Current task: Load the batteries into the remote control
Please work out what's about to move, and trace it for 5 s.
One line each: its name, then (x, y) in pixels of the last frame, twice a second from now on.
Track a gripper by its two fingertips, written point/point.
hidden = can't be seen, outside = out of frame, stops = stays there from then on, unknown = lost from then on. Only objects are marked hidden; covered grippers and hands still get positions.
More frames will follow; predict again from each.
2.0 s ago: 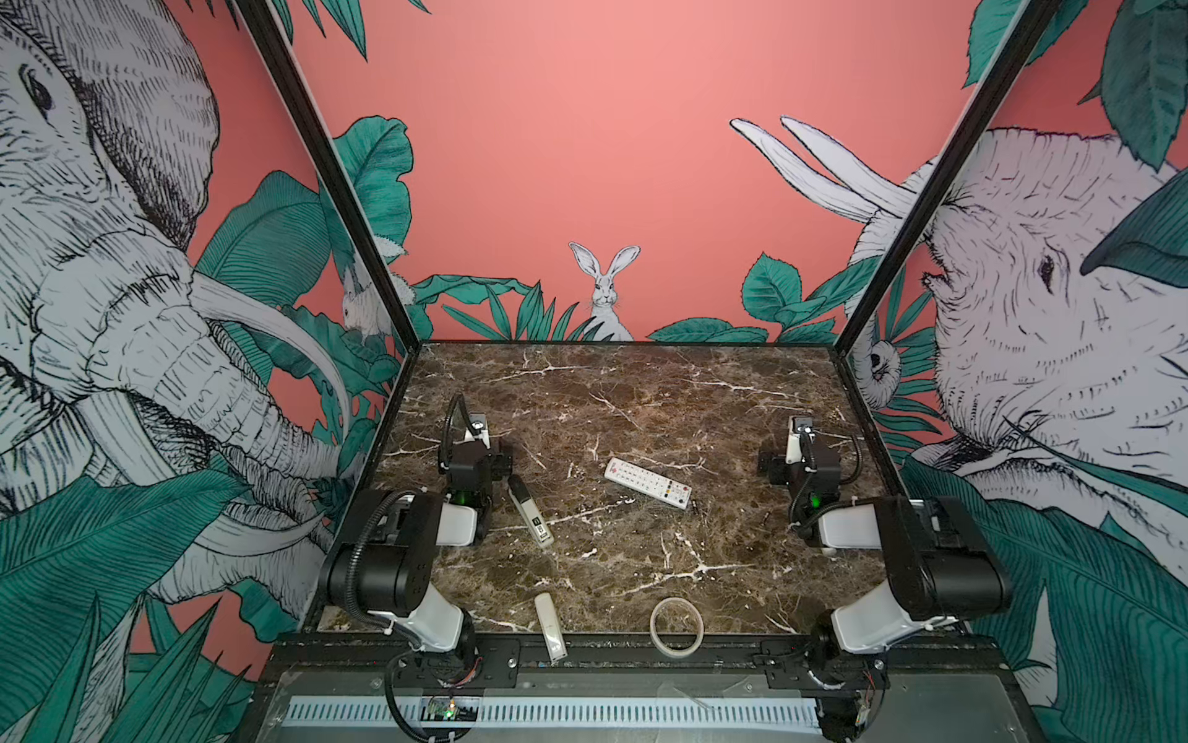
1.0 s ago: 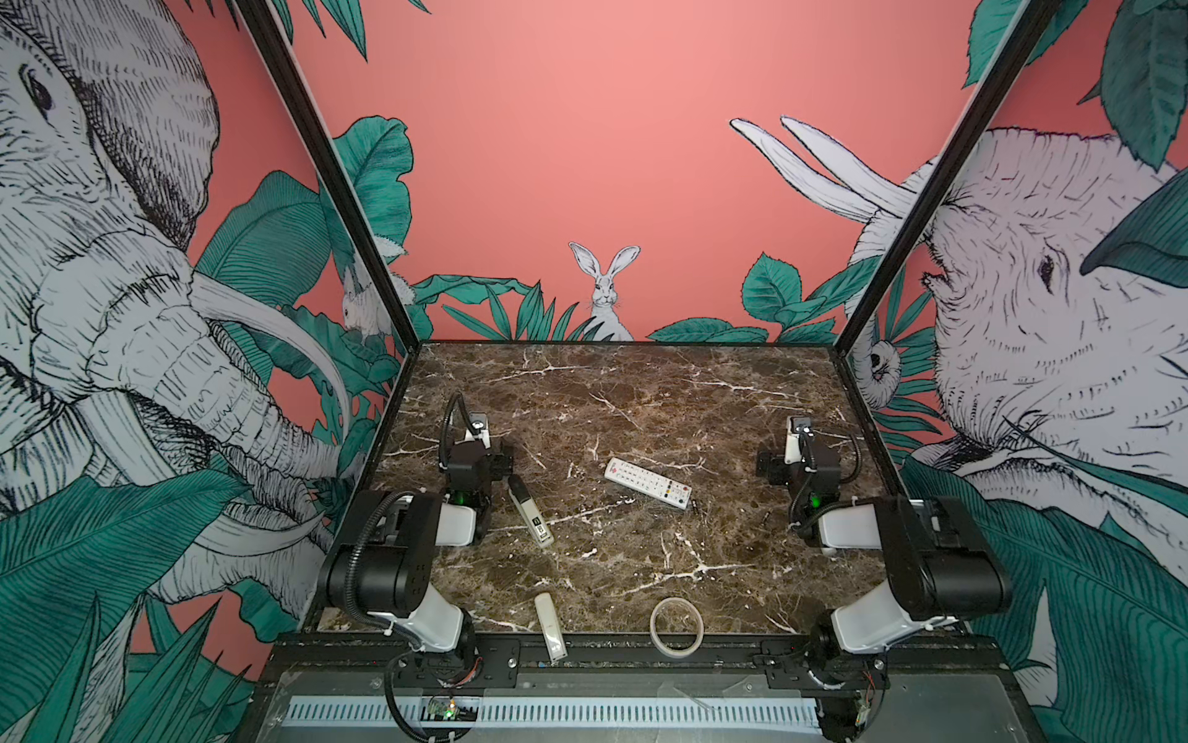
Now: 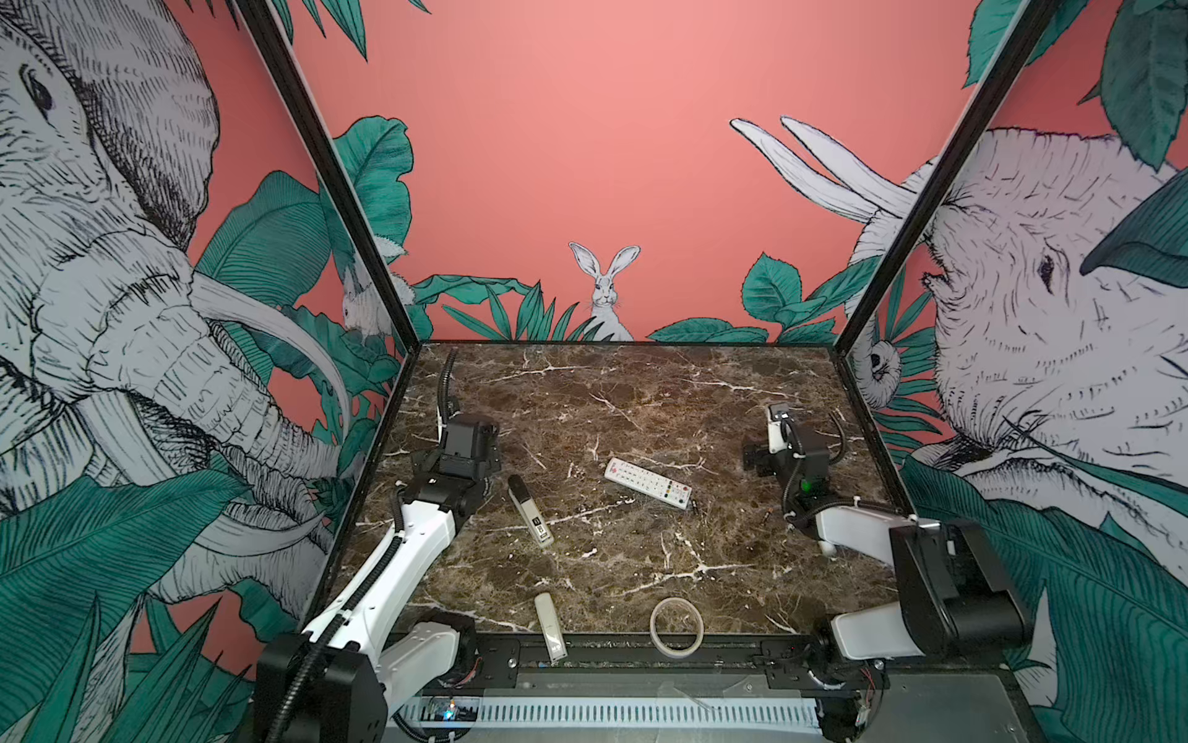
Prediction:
large white remote control: (648, 483) (648, 483) (648, 483) (648, 481) (643, 456) (619, 439) (597, 443) (590, 444) (590, 444) (593, 449) (602, 457)
robot's left gripper: (424, 456)/(476, 444) (459, 478)/(509, 471) (471, 479)/(521, 474) (484, 479)/(532, 474) (484, 479)/(532, 475) (486, 481)/(533, 478) (488, 482)/(535, 479) (488, 482)/(535, 478) (487, 481)/(534, 478) (492, 479)/(538, 477) (528, 469)/(565, 473)
robot's right gripper: (743, 436)/(788, 429) (673, 461)/(707, 432) (650, 500)/(674, 466) (664, 503)/(690, 470) (672, 454)/(704, 428) (633, 433)/(665, 408) (616, 455)/(649, 431) (582, 451)/(618, 432) (582, 474)/(616, 455) (591, 470)/(609, 459) (612, 490)/(628, 479)

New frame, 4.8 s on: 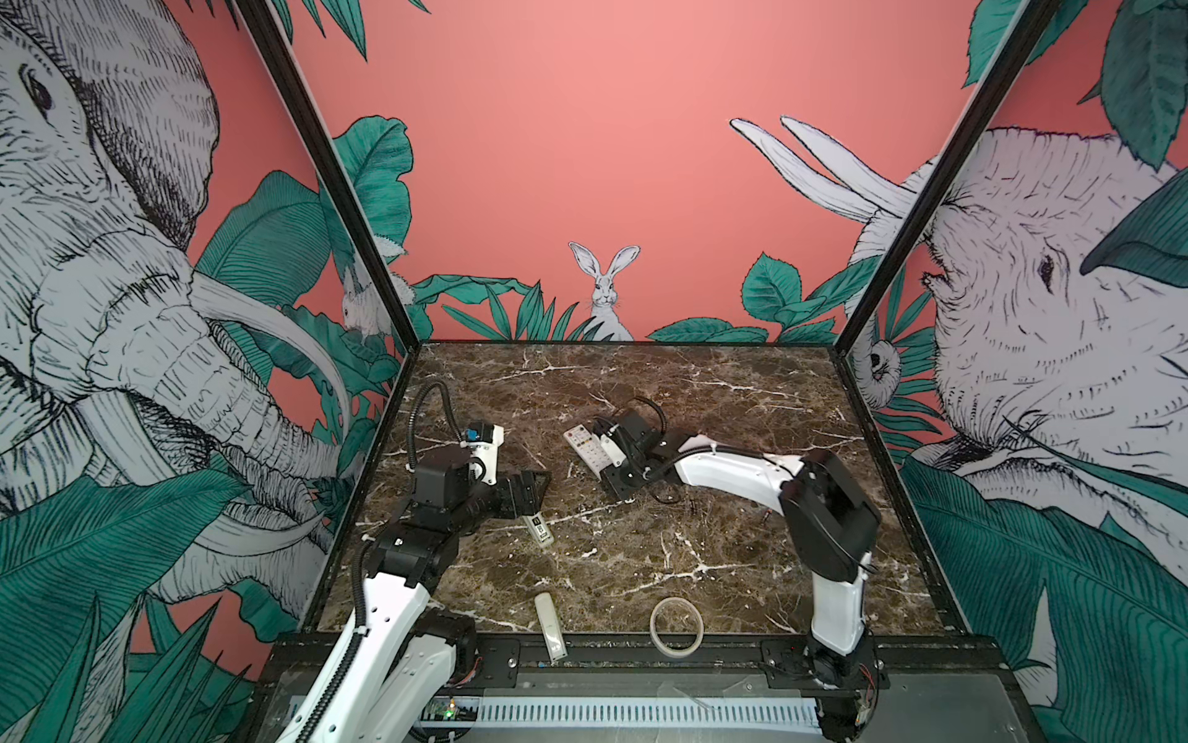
large white remote control: (596, 457) (612, 457) (611, 465) (606, 474) (606, 479) (597, 466) (584, 460) (570, 466) (571, 466) (583, 462) (593, 460)
robot's left gripper: (510, 475)/(551, 476) (551, 458)/(579, 472) (600, 459)/(616, 487) (610, 438)/(624, 462) (613, 437)/(622, 454) (610, 443)/(619, 454) (586, 430)/(602, 433) (570, 444)/(589, 445) (570, 446)/(588, 445) (576, 441)/(606, 451) (595, 433)/(614, 449)
robot's right gripper: (604, 487)/(621, 476) (629, 499)/(643, 490) (627, 510)/(633, 503) (622, 519)/(624, 513) (623, 522)/(623, 513) (622, 518)/(629, 505) (601, 516)/(622, 489) (574, 509)/(592, 488) (570, 502)/(577, 494) (590, 486)/(595, 483) (590, 499)/(591, 497)

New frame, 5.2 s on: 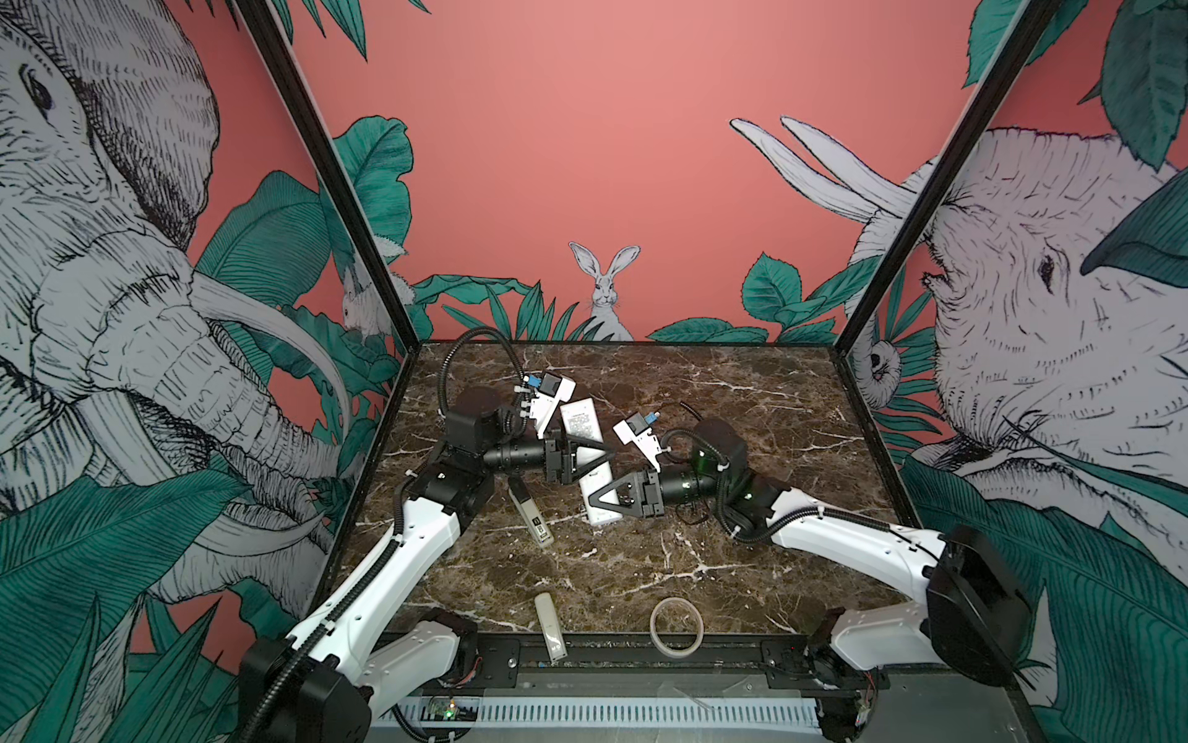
large white remote control: (592, 463) (596, 469) (596, 463) (577, 479) (583, 485) (578, 487) (571, 487) (560, 488) (546, 487) stops
robot's left gripper: (602, 434)/(614, 451) (603, 447)/(606, 453) (599, 442)/(603, 445) (576, 463)/(583, 465) (581, 470)/(588, 472) (571, 472)/(578, 473) (566, 473)/(573, 474) (556, 475)/(564, 476) stops
robot's right gripper: (591, 502)/(591, 500) (599, 513)/(599, 510) (612, 519)/(621, 509) (618, 505)/(649, 501) (595, 508)/(622, 511) (590, 501)/(610, 507) (580, 496)/(598, 502) (569, 493)/(586, 500) (553, 492)/(572, 497) (557, 493)/(580, 494) (562, 495)/(587, 493)

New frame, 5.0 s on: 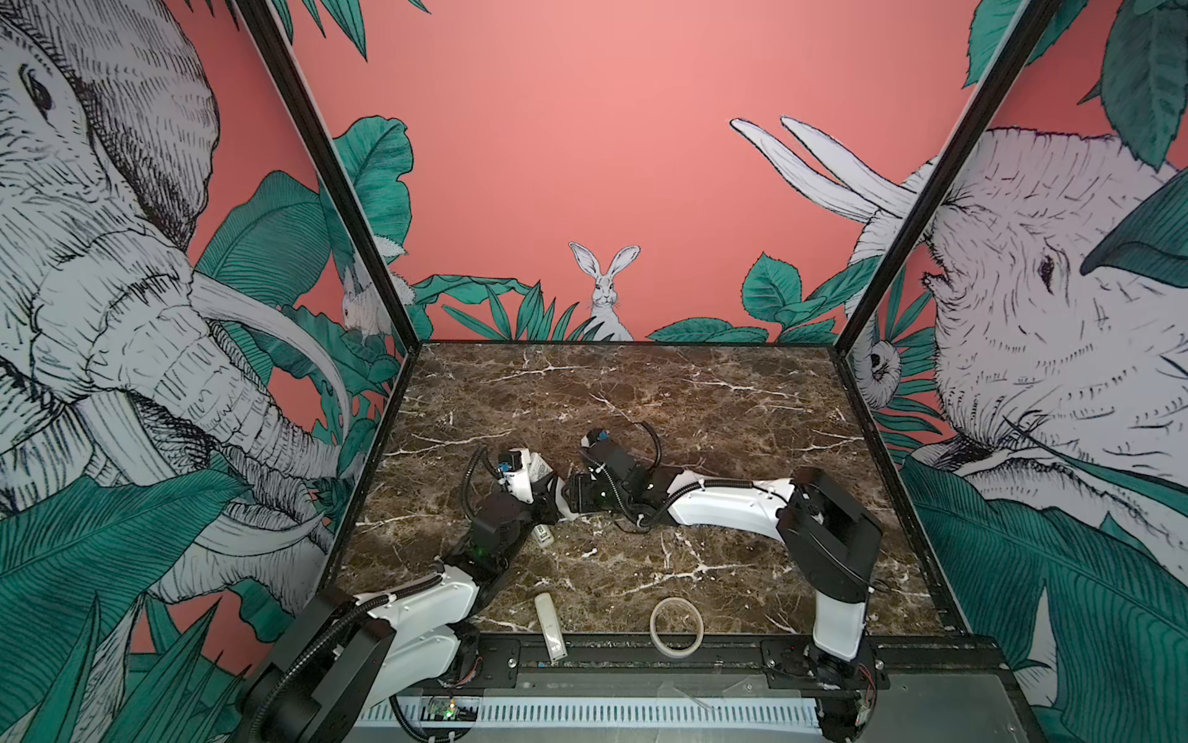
large white remote control: (548, 487) (552, 488) (556, 489) (553, 493) (547, 495) (547, 493) (549, 493) (551, 495) (546, 500) (555, 494) (574, 492)
robot's right gripper: (562, 495)/(587, 493) (582, 517)/(607, 513) (573, 508)/(601, 506) (562, 498)/(588, 499) (557, 498)/(581, 500) (560, 497)/(589, 493) (578, 513)/(607, 505) (583, 512)/(614, 505) (588, 517)/(618, 508) (590, 509)/(618, 503) (598, 499)/(625, 500)

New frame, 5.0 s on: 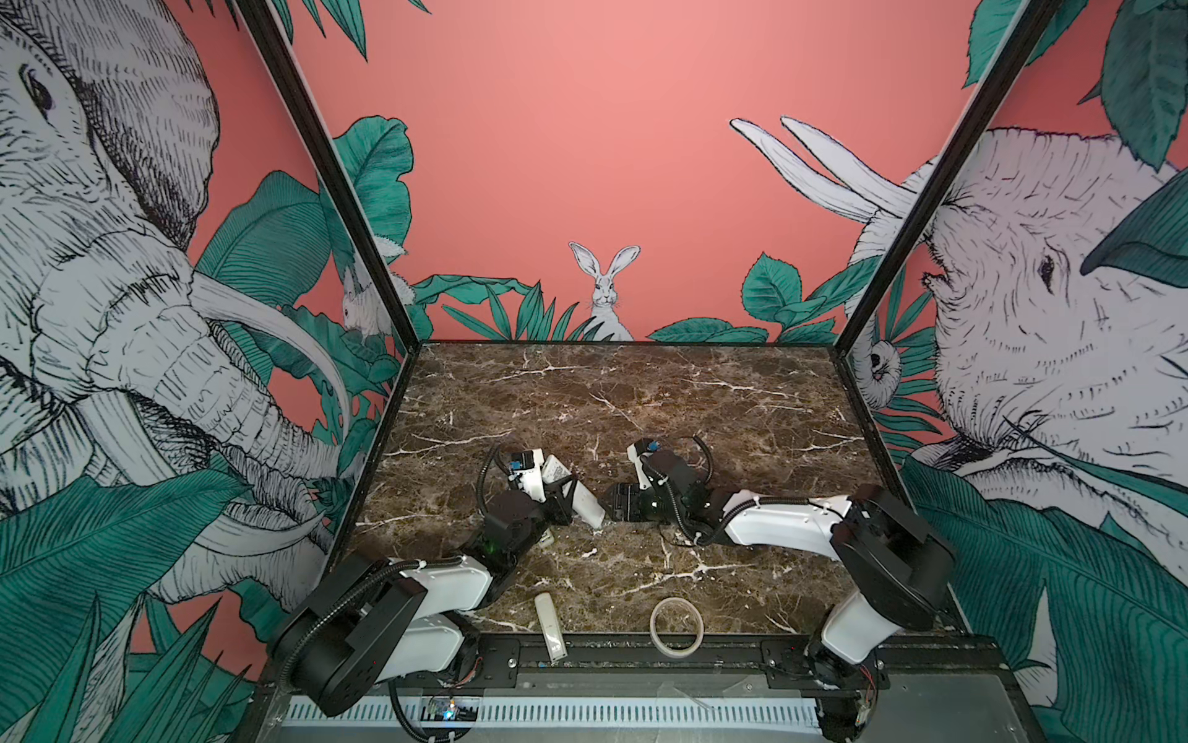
robot's right gripper: (599, 499)/(626, 500) (589, 495)/(611, 500) (582, 491)/(603, 497) (578, 490)/(598, 497) (570, 488)/(593, 494) (568, 489)/(597, 491) (572, 491)/(601, 491) (597, 510)/(628, 508) (609, 513)/(640, 510) (616, 512)/(646, 509) (605, 499)/(627, 498)

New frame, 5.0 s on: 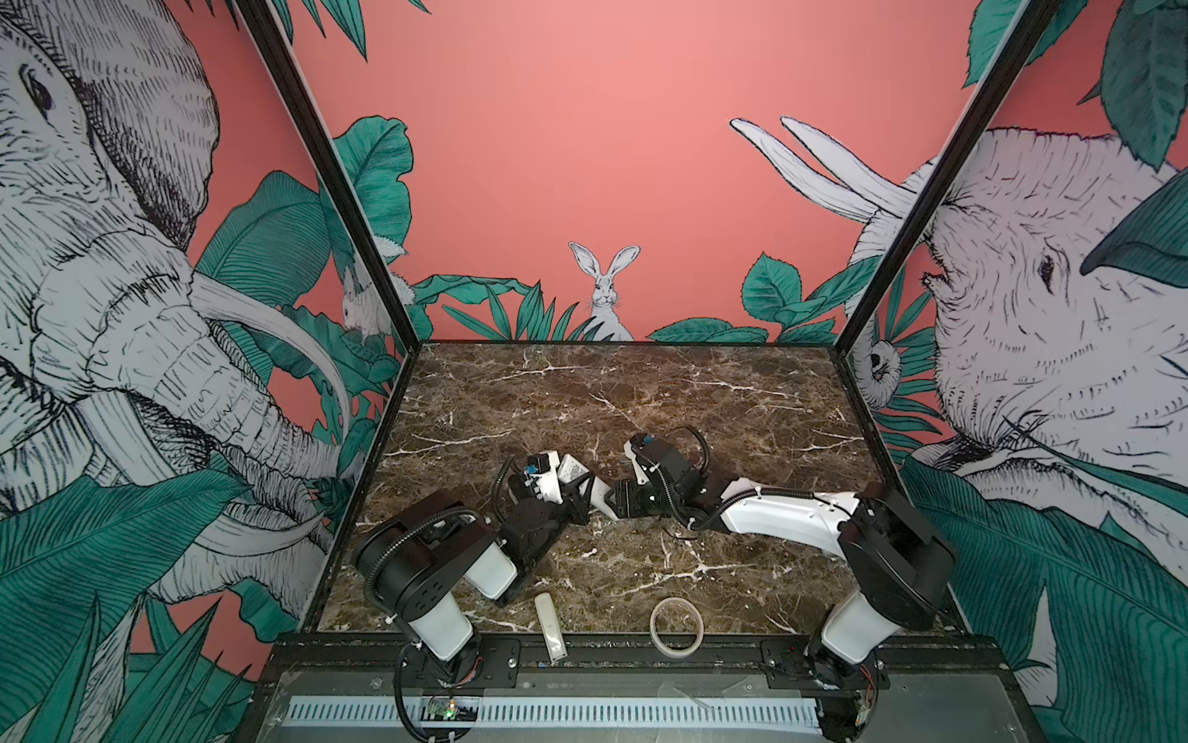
robot's right gripper: (605, 499)/(627, 498) (603, 492)/(623, 495) (595, 488)/(614, 493) (587, 485)/(611, 489) (588, 487)/(619, 486) (594, 486)/(626, 478) (605, 486)/(637, 473) (619, 489)/(651, 471) (631, 496)/(668, 486) (608, 495)/(646, 499) (602, 485)/(636, 496)

